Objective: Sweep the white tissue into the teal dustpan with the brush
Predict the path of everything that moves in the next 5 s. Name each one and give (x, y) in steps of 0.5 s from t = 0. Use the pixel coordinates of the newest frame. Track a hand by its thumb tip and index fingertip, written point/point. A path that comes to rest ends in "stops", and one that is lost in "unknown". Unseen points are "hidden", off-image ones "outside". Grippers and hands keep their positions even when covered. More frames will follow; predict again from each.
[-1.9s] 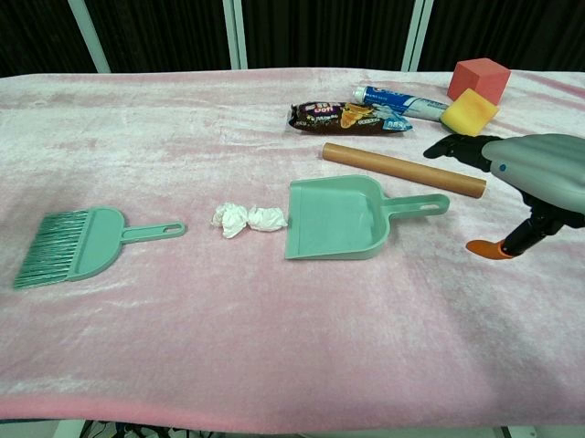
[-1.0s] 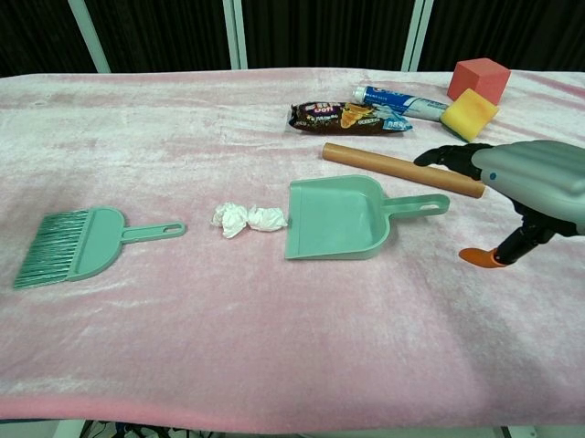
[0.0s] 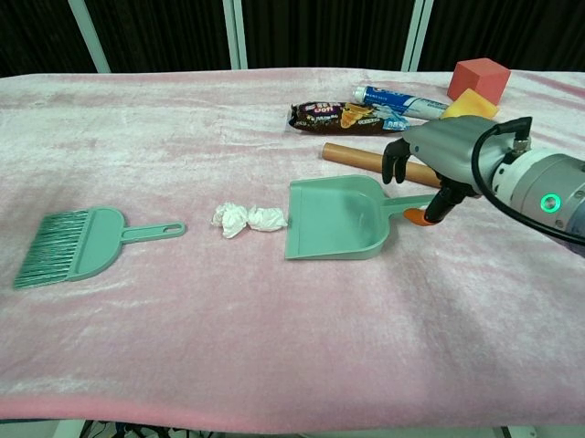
teal dustpan: (347, 216) (348, 216) (349, 215) (349, 216) (348, 217) (351, 215) (353, 209) (357, 206) (363, 206) (367, 207) (369, 209)
left robot hand: outside outside outside outside outside outside (43, 193)/(50, 151) (91, 208)/(92, 175) (144, 230)/(138, 208) (156, 242)/(145, 223) (158, 242)/(141, 227)
right robot hand: (404, 214)/(387, 183) (405, 216)/(393, 192) (416, 214)/(404, 190) (418, 217)/(407, 196) (418, 214)/(407, 195) (423, 210)/(411, 192) (425, 203)/(413, 185) (430, 199)/(418, 181) (436, 199)/(424, 181) (440, 199)/(428, 183) (442, 200)/(430, 184)

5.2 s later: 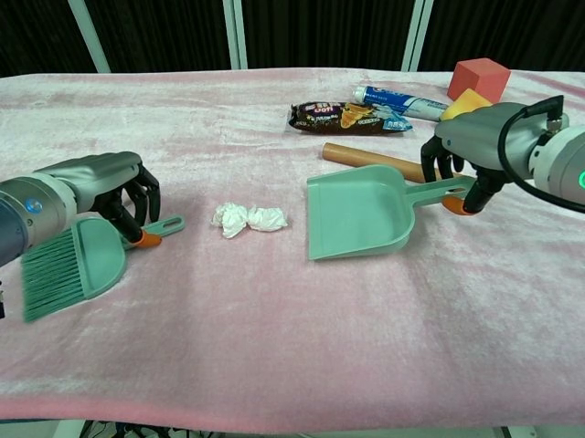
teal hand brush: (88, 261) (133, 236) (192, 198) (217, 180) (246, 179) (263, 183) (276, 186) (255, 160) (254, 196) (314, 169) (324, 154)
teal dustpan: (370, 210) (369, 200) (371, 186) (381, 181) (388, 182) (391, 201) (391, 206) (392, 207) (390, 209) (385, 212) (380, 219)
crumpled white tissue: (249, 219) (249, 219) (249, 219) (249, 219) (249, 219) (252, 220) (257, 224) (256, 220) (257, 221) (312, 218) (347, 215)
left robot hand: (160, 240)/(139, 226) (197, 212)/(178, 200) (248, 170)/(231, 159) (274, 154)/(259, 142) (299, 147)/(282, 138) (314, 150)/(298, 141) (328, 151)/(311, 142) (304, 120)/(287, 110) (303, 161)/(287, 151) (365, 124)/(344, 116) (376, 103)/(354, 96)
right robot hand: (443, 201)/(431, 184) (441, 191)/(430, 174) (443, 178)/(432, 160) (454, 172)/(444, 155) (461, 172)/(451, 154) (462, 189)/(451, 173) (462, 194)/(451, 178) (463, 197)/(452, 181) (463, 202)/(451, 185) (457, 204)/(445, 187) (452, 212)/(440, 194)

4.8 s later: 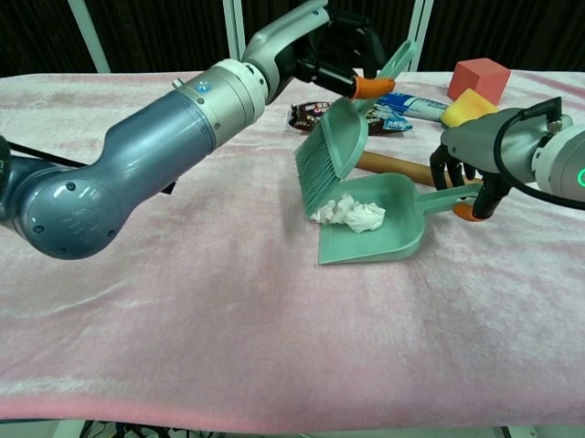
teal hand brush: (341, 140) (291, 181) (325, 187) (342, 167) (331, 145) (257, 145) (174, 190) (125, 220) (132, 229) stops
teal dustpan: (382, 217) (376, 222) (377, 227) (374, 231) (371, 235) (370, 239) (370, 241) (369, 243) (371, 244) (378, 245) (378, 246)
crumpled white tissue: (349, 214) (341, 218) (345, 224) (351, 226) (352, 229) (350, 232) (349, 234) (349, 235) (350, 236) (358, 236) (359, 238)
left robot hand: (394, 84)/(370, 78) (340, 140)/(321, 132) (376, 150)/(356, 142) (394, 124)/(371, 117) (379, 96)/(356, 90) (305, 105)/(287, 97) (229, 166)/(215, 155) (188, 207)/(177, 193) (179, 210)/(193, 182) (168, 186)/(183, 155) (152, 187)/(174, 147)
right robot hand: (453, 209)/(441, 191) (448, 217)/(436, 199) (450, 224)/(437, 205) (448, 226)/(435, 208) (445, 229)/(433, 211) (444, 234)/(431, 215) (443, 236)/(431, 217) (442, 239)/(431, 220) (444, 241)/(431, 222) (452, 241)/(438, 222) (472, 262)/(425, 191)

